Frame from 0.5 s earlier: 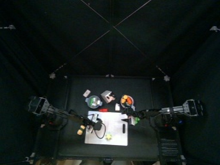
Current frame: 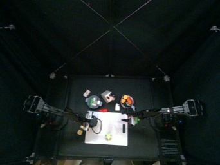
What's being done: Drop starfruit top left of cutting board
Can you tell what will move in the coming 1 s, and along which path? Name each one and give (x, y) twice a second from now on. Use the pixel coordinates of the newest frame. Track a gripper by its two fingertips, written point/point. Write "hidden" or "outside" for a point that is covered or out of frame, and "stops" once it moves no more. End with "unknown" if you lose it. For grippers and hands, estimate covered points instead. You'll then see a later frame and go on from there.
left gripper: (94, 127)/(98, 118) (87, 123)/(88, 112) (87, 119)/(88, 109)

